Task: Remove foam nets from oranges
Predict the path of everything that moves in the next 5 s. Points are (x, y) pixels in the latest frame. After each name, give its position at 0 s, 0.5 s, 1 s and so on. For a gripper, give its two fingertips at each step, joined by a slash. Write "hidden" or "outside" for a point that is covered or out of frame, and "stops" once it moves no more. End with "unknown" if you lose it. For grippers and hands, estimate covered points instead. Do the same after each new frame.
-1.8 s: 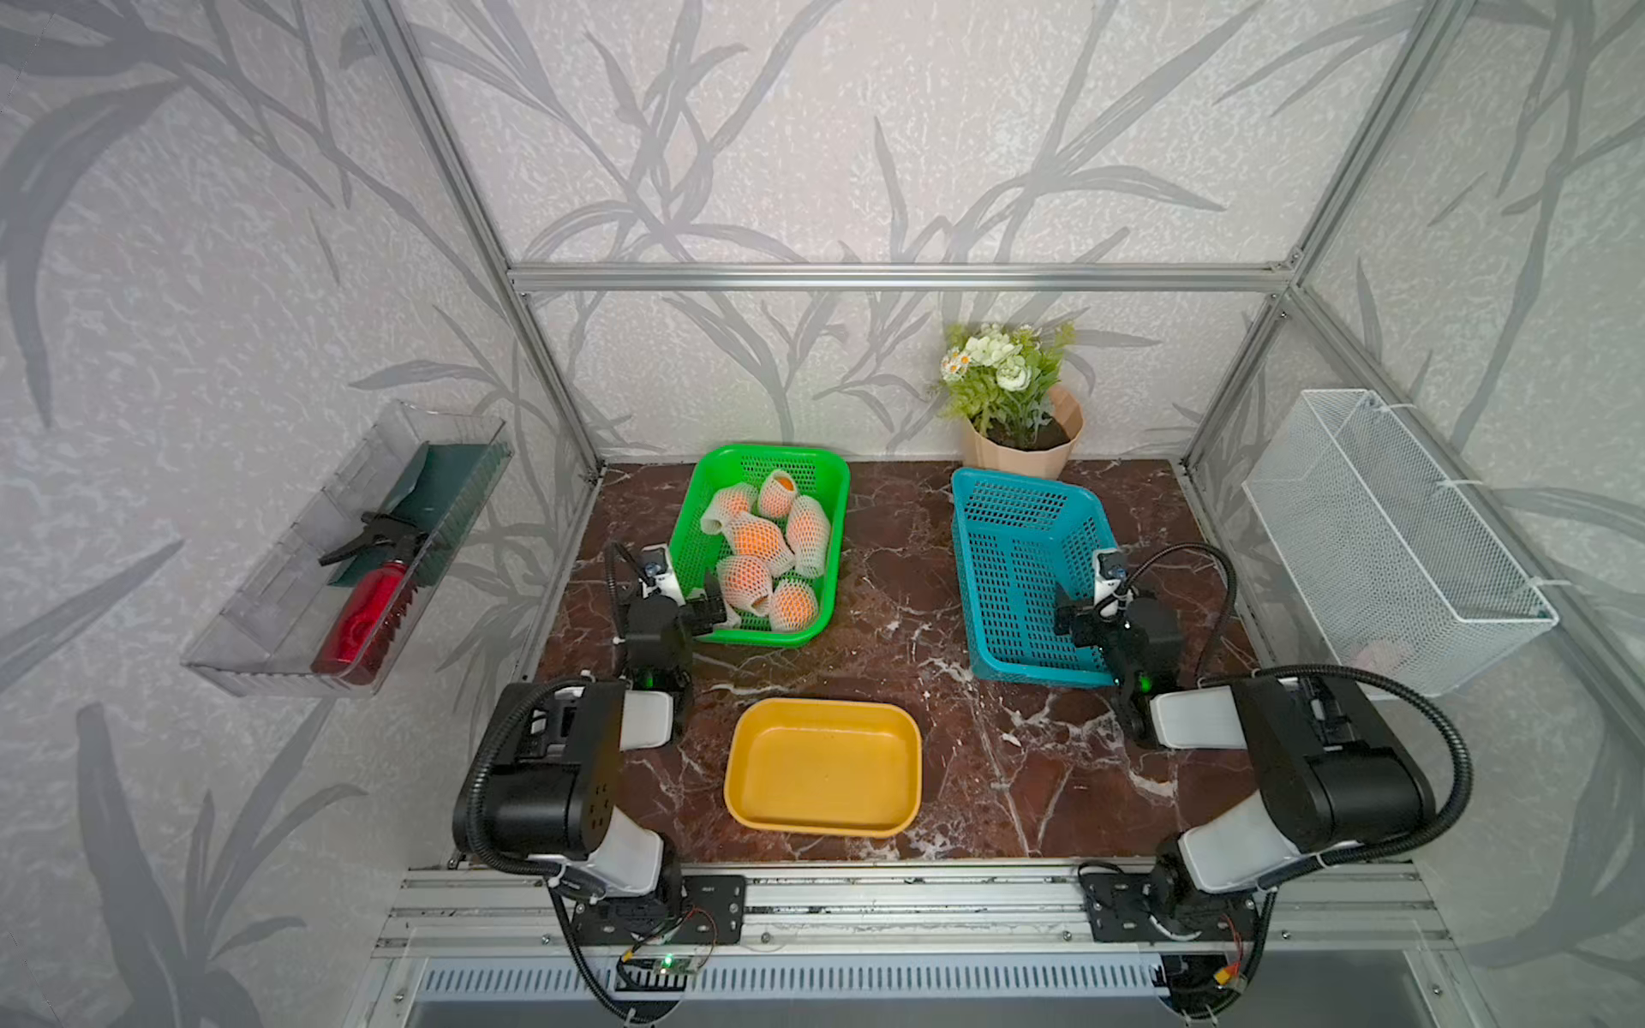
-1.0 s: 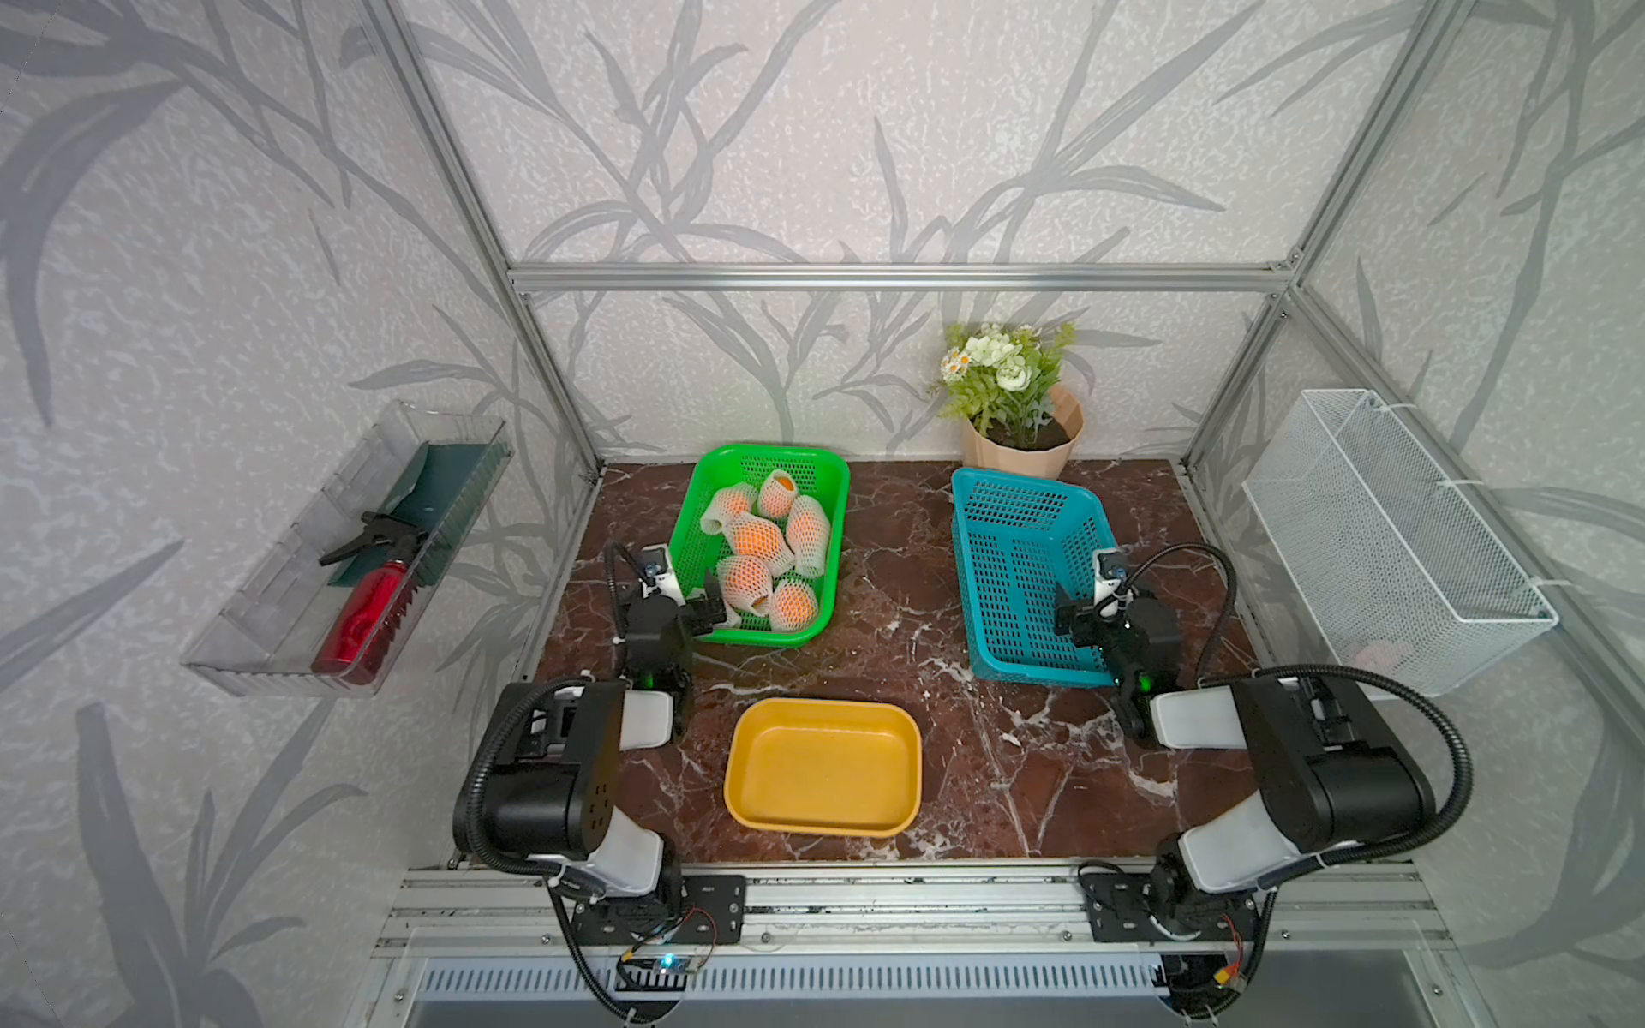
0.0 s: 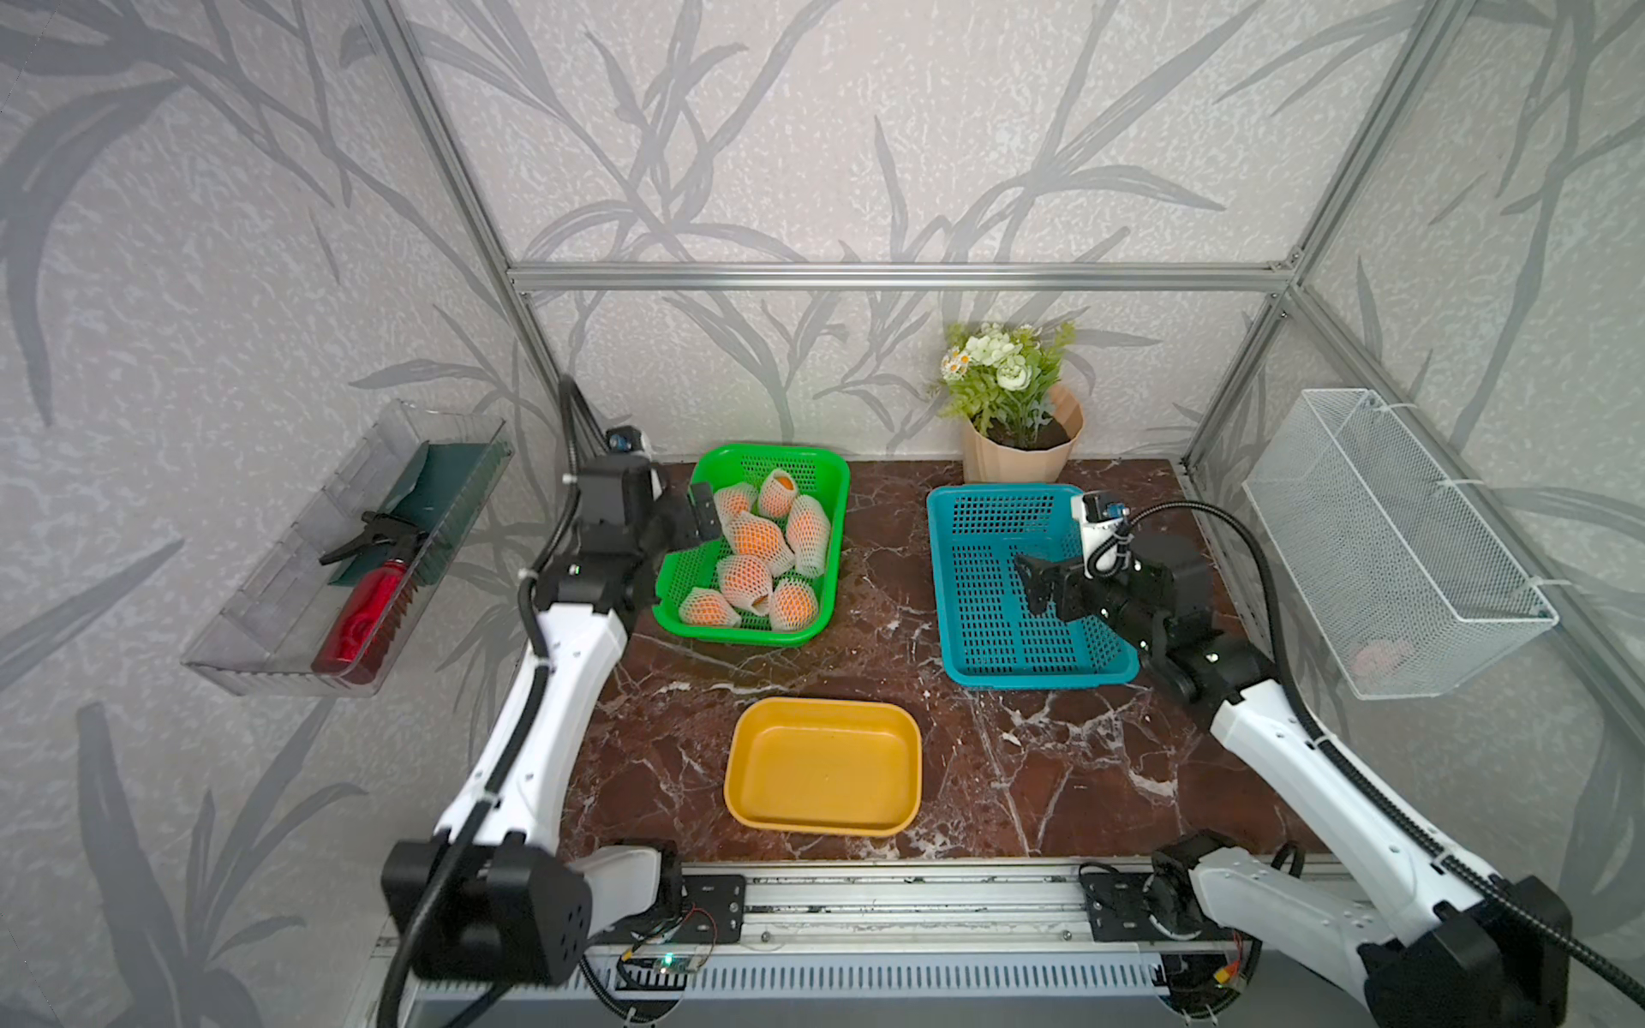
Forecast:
orange: (743, 581) (743, 581) (743, 581) (744, 582) (748, 587) (751, 583) (756, 562) (823, 577) (904, 637) (967, 716) (979, 735)
white foam net: (743, 583) (743, 583) (743, 583) (744, 585) (748, 589) (752, 585) (757, 565) (820, 583) (900, 642) (966, 720) (979, 738)
left gripper: (704, 488)/(717, 532) (739, 505)/(752, 538) (755, 522)/(763, 549) (763, 534)/(762, 560) (769, 546)/(761, 567) (769, 551)/(758, 565) (772, 534)/(763, 546) (837, 555)/(829, 570) (921, 617)/(912, 631) (991, 694)/(981, 705) (1004, 714)/(993, 724)
right gripper: (1028, 609)/(1015, 560) (995, 631)/(973, 591) (985, 649)/(958, 615) (989, 658)/(960, 625) (992, 660)/(964, 627) (995, 660)/(967, 625) (1004, 653)/(981, 619) (1030, 663)/(1011, 629) (1065, 682)/(1047, 650) (1101, 700)/(1083, 672) (1111, 709)/(1093, 678)

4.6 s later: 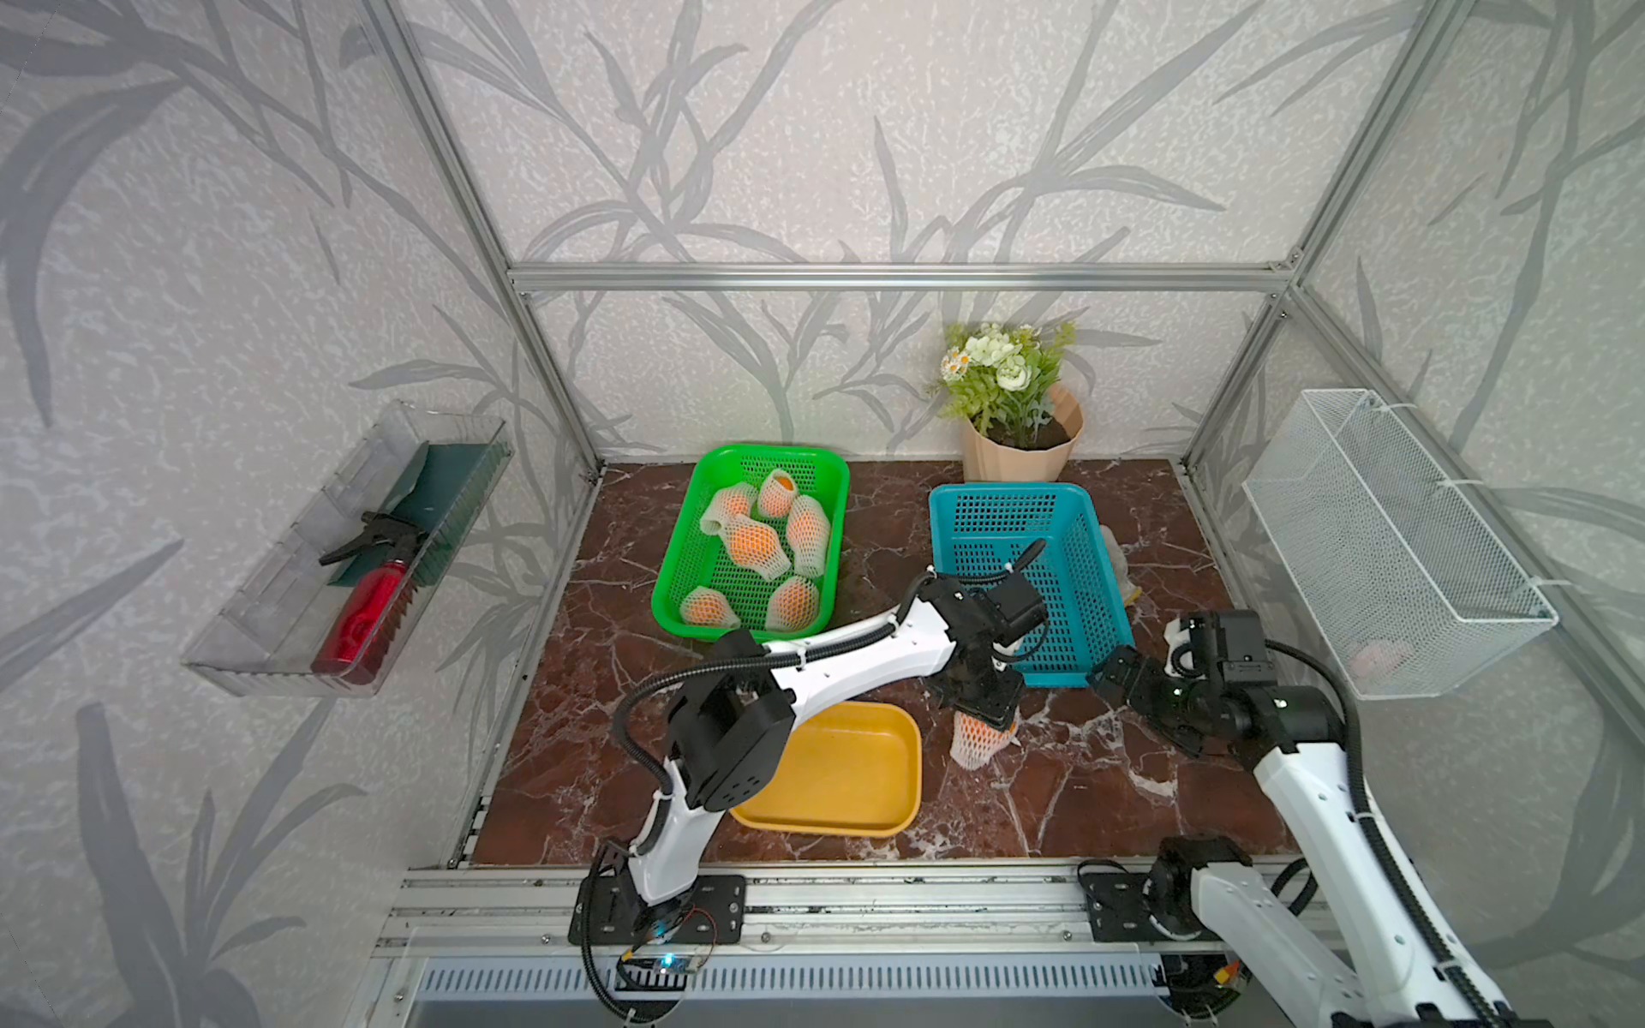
left gripper: (1005, 709)/(995, 720) (1004, 716)/(993, 725) (1003, 722)/(991, 731) (996, 724)/(983, 734) (964, 706)/(951, 728) (932, 689)/(919, 723) (923, 681)/(909, 724) (950, 689)/(933, 734) (976, 696)/(957, 744) (993, 701)/(973, 749) (1000, 703)/(981, 749)
right gripper: (1108, 704)/(1090, 676) (1112, 710)/(1094, 679) (1117, 715)/(1099, 681) (1112, 723)/(1094, 687) (1066, 737)/(1052, 705) (1020, 752)/(1010, 722) (995, 760)/(987, 732) (1002, 757)/(993, 730) stops

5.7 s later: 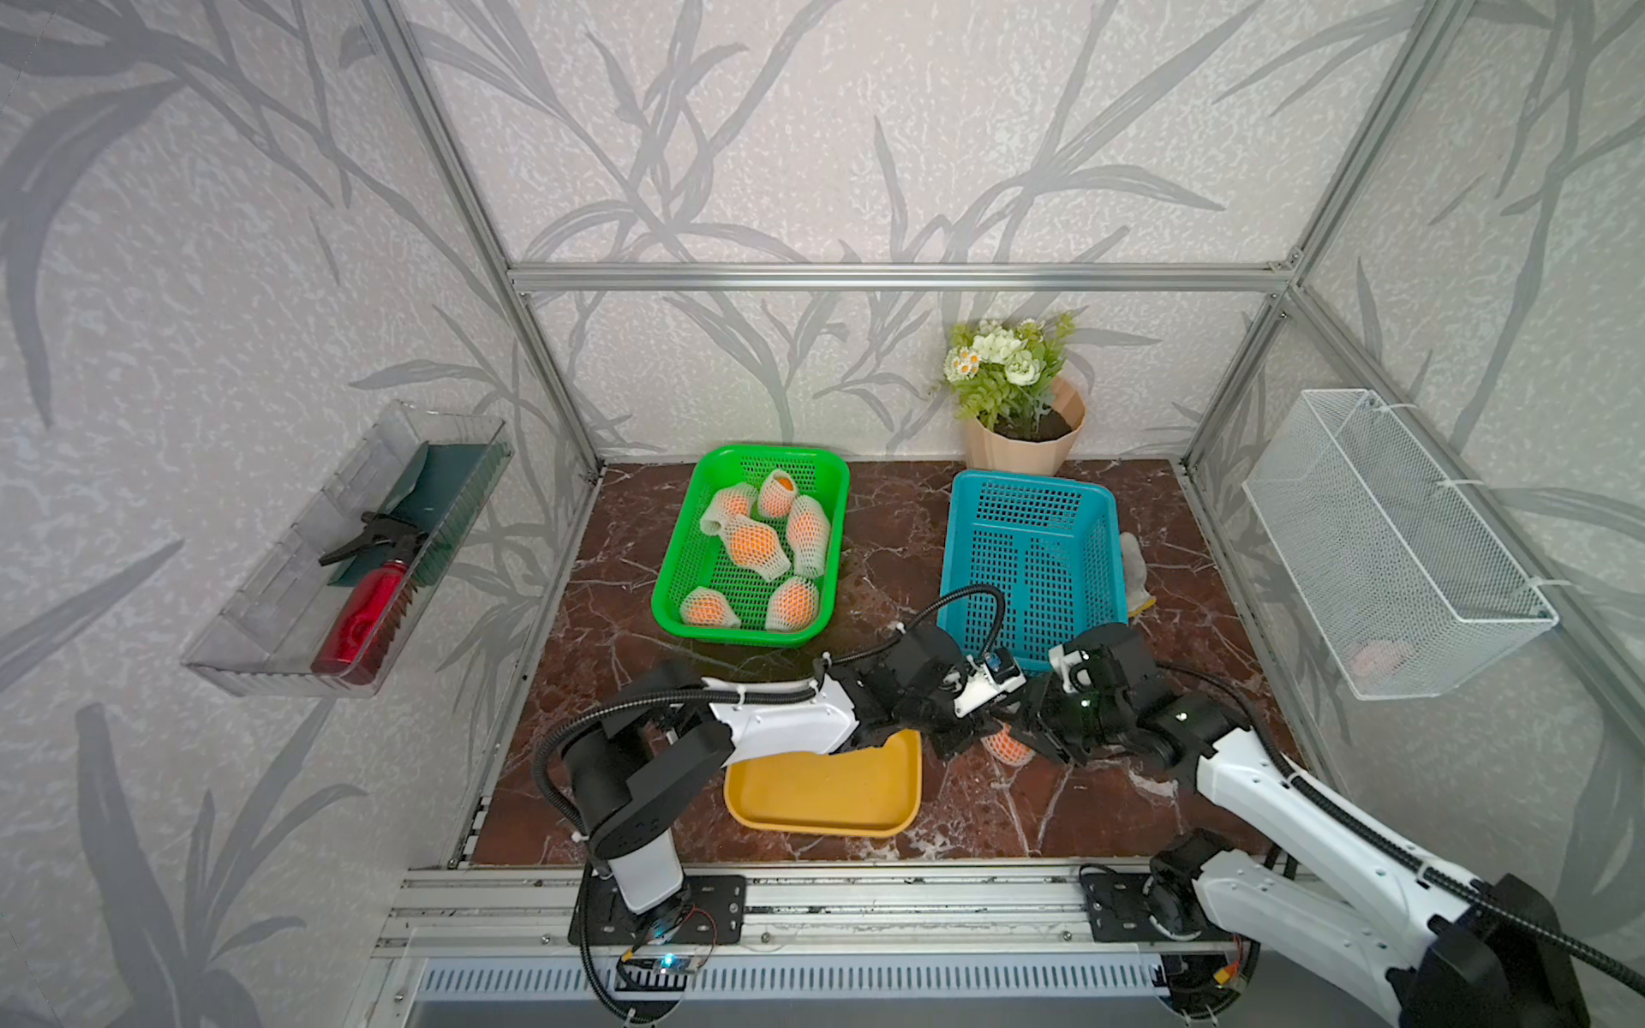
left gripper: (1013, 702)/(992, 732) (1023, 697)/(1002, 724) (1032, 694)/(1012, 717) (1036, 697)/(1017, 718) (1036, 700)/(1016, 723) (1037, 706)/(1020, 728) (1038, 712)/(1023, 732) (1035, 704)/(1019, 722) (1028, 691)/(1013, 709) (1025, 678)/(1013, 694) (1038, 686)/(1023, 694)
right gripper: (1031, 740)/(1018, 714) (1041, 730)/(1028, 707) (1049, 721)/(1036, 700) (1049, 718)/(1038, 695) (1051, 723)/(1038, 702) (1051, 725)/(1038, 703) (1051, 727)/(1038, 704) (1060, 721)/(1046, 698) (1064, 704)/(1049, 678) (1059, 717)/(1044, 691) (1064, 722)/(1051, 699)

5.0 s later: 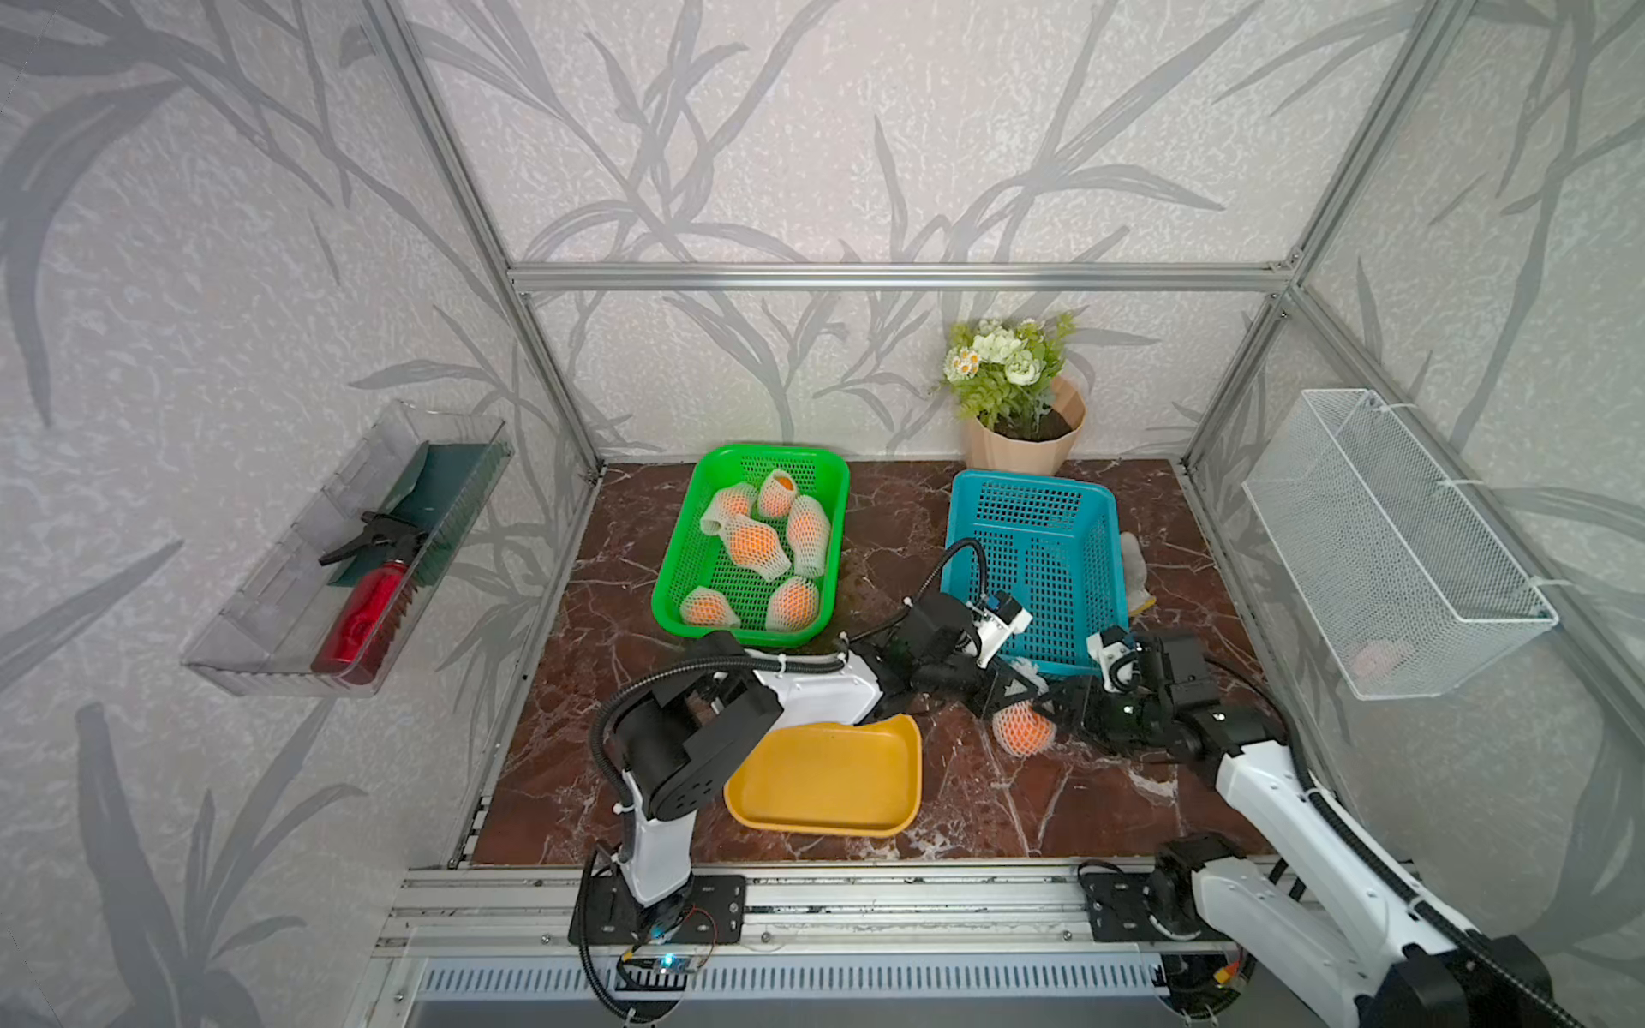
orange: (1023, 730) (1017, 731) (1011, 732) (1008, 731) (1008, 730) (1008, 730) (1008, 730) (1005, 734) (1005, 735) (1003, 701) (1000, 659)
white foam net: (1020, 714) (1016, 699) (1013, 683) (977, 684) (890, 725) (835, 766) (842, 772) (857, 765) stops
left gripper: (1038, 686)/(1023, 694) (1031, 669)/(1018, 678) (1025, 653)/(1013, 662) (990, 650)/(979, 660) (906, 686)/(895, 693) (856, 729)/(835, 730) (869, 738)/(829, 736) (878, 691)/(860, 719) (846, 650)/(840, 692) (836, 616)/(829, 662) (833, 582)/(824, 633)
right gripper: (1064, 722)/(1051, 699) (1060, 711)/(1044, 689) (1056, 700)/(1037, 679) (1055, 696)/(1033, 671) (1043, 715)/(1025, 682) (1021, 743)/(1012, 703) (1016, 749)/(1011, 706) (1005, 746)/(1000, 711) (1002, 743)/(997, 714) (1002, 708)/(993, 679) (1001, 664)/(988, 634)

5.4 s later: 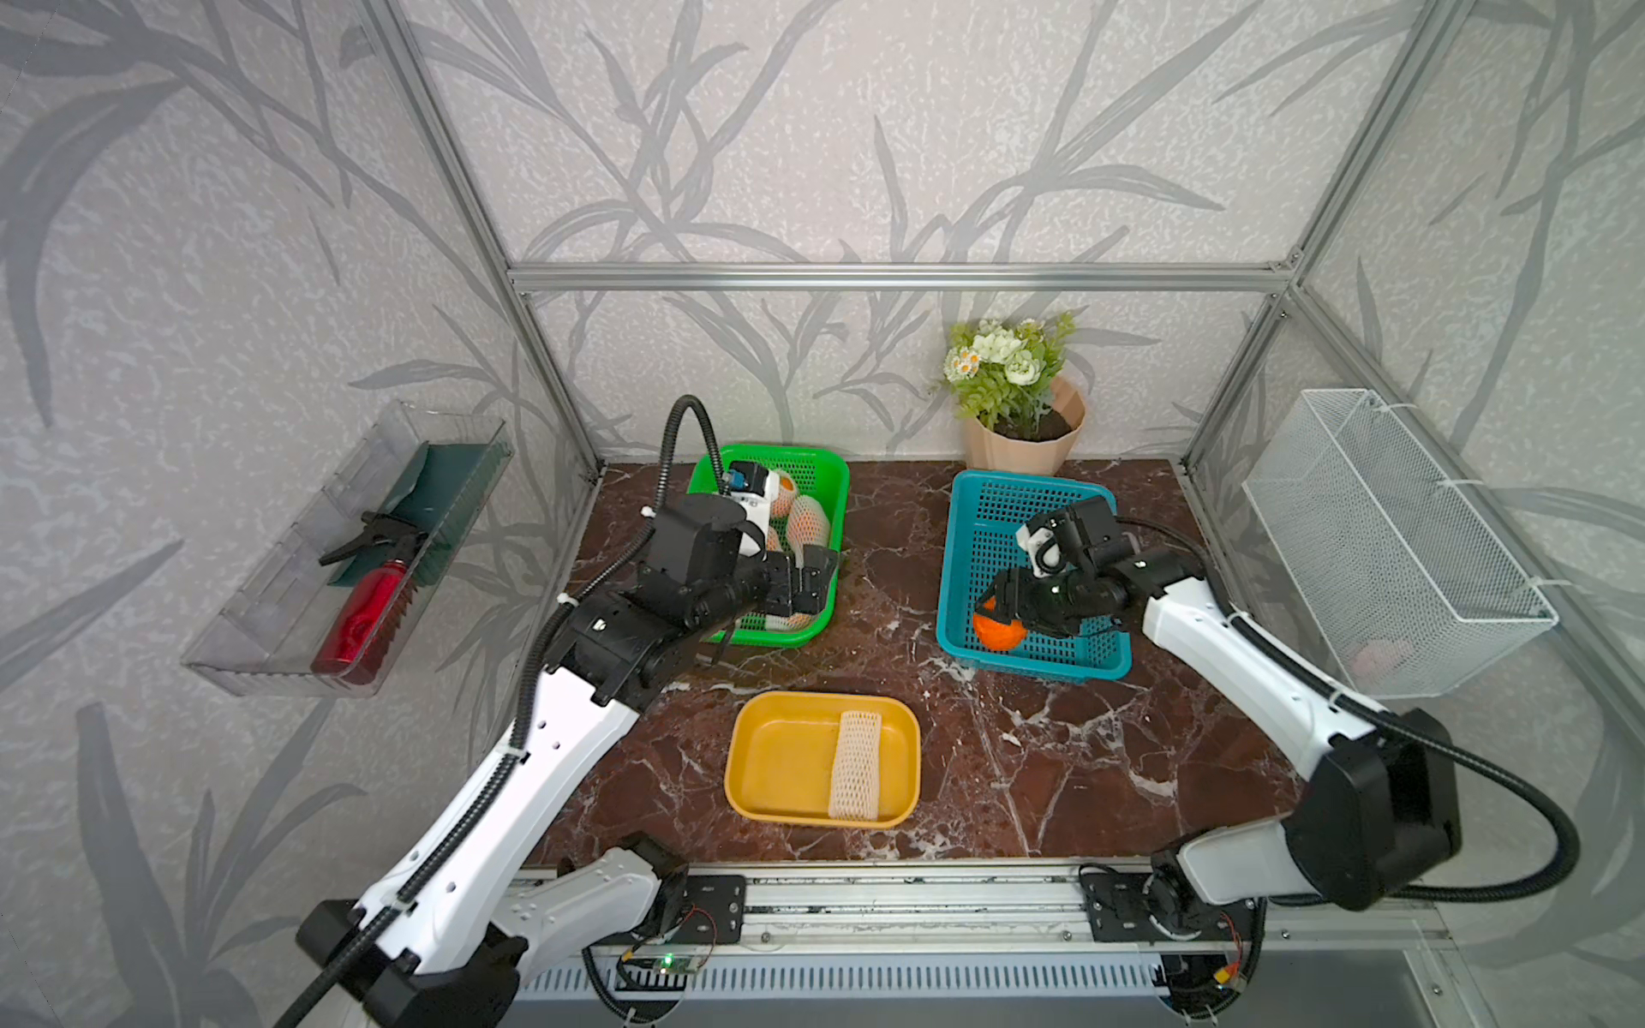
orange in white foam net: (792, 604) (792, 604) (792, 604) (792, 604) (792, 604) (792, 604) (792, 604) (791, 603) (789, 597) (793, 590) (883, 656)
left gripper: (830, 555)/(820, 609) (804, 547)/(792, 604) (813, 546)/(805, 595) (815, 547)/(810, 591) (810, 571)/(797, 601) (817, 578)/(805, 604) (815, 580)/(803, 598) (812, 580)/(802, 593) (810, 574)/(800, 587) (812, 569)/(801, 582) (898, 646)/(886, 658)
right gripper: (1000, 630)/(984, 599) (990, 625)/(969, 601) (1000, 626)/(977, 601) (1015, 642)/(990, 614) (1041, 676)/(1008, 645) (1051, 686)/(1020, 655) (1054, 695)/(1025, 662) (1056, 703)/(1028, 669) (1054, 708)/(1028, 673) (1054, 709)/(1028, 673) (1073, 729)/(1050, 693)

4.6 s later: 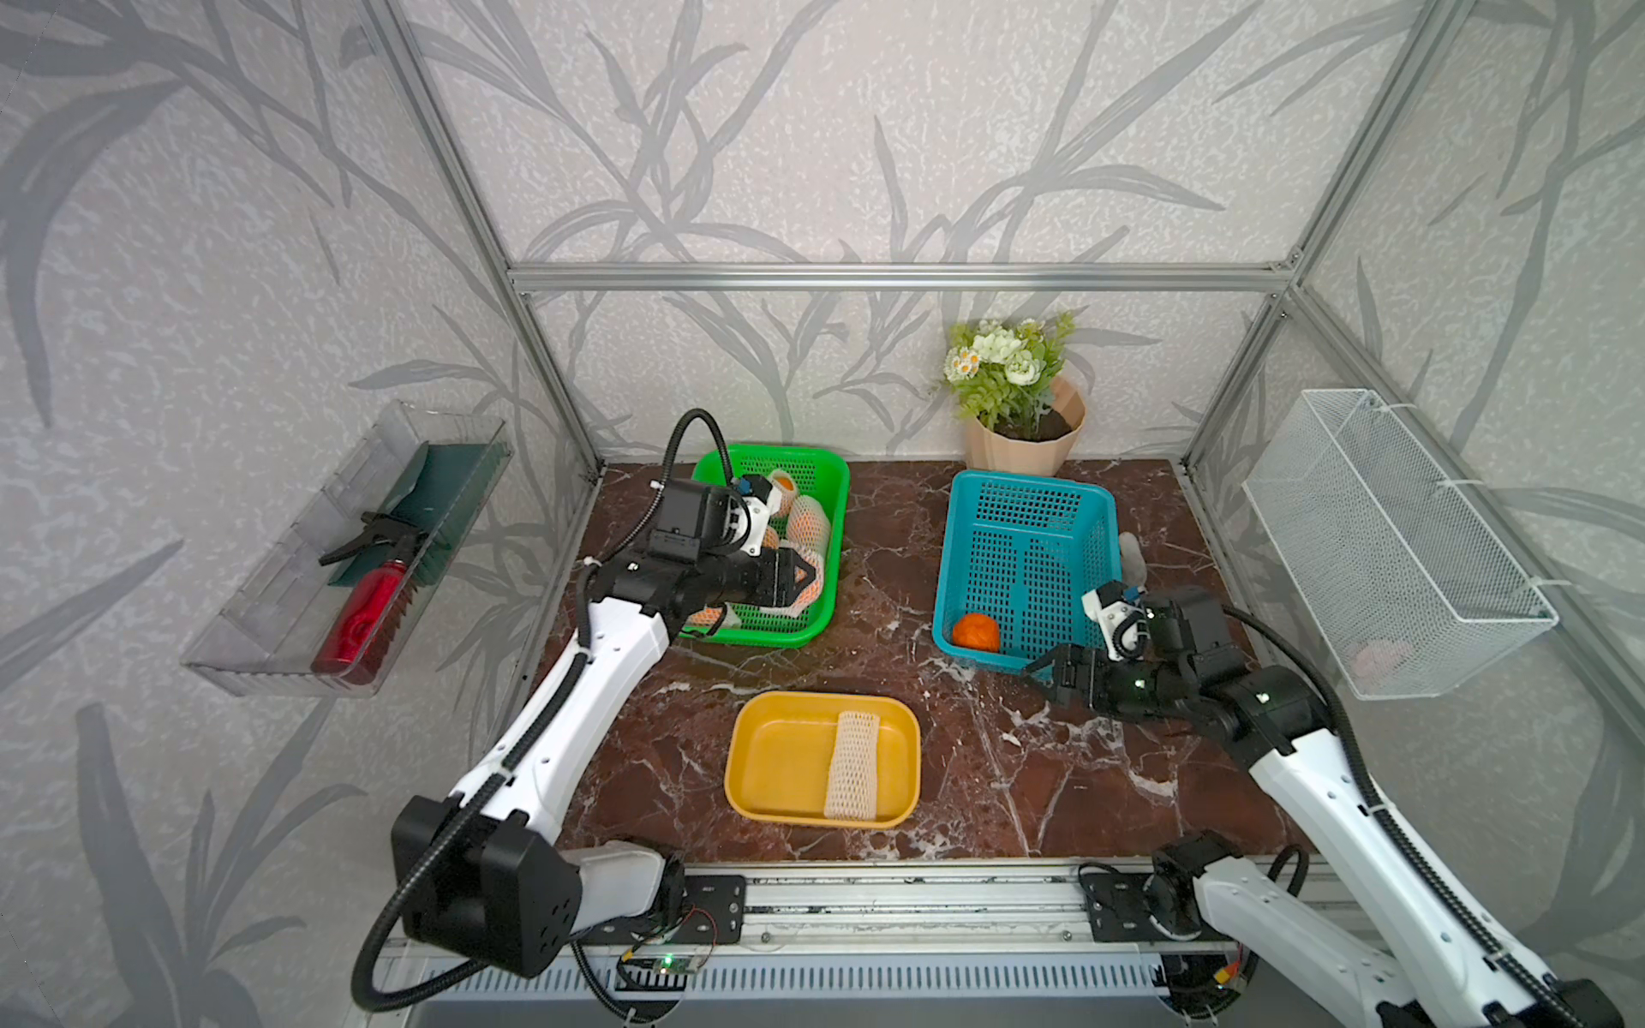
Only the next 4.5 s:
orange in white foam net: (794, 589) (906, 673) (998, 744) (1009, 762) stops
left gripper: (812, 568)/(802, 581) (919, 665)/(908, 678) (1010, 747)/(996, 759) (1029, 764)/(1013, 775) (1027, 765)/(1007, 781) (1001, 751)/(980, 776) (995, 746)/(980, 767) (998, 749)/(983, 765) (998, 748)/(985, 760) (1012, 739)/(998, 750)
right gripper: (1054, 709)/(1028, 673) (1078, 734)/(1055, 698) (1094, 758)/(1073, 723) (1082, 778)/(1058, 749) (1078, 784)/(1052, 756) (1060, 784)/(1037, 756) (1039, 778)/(1022, 752) stops

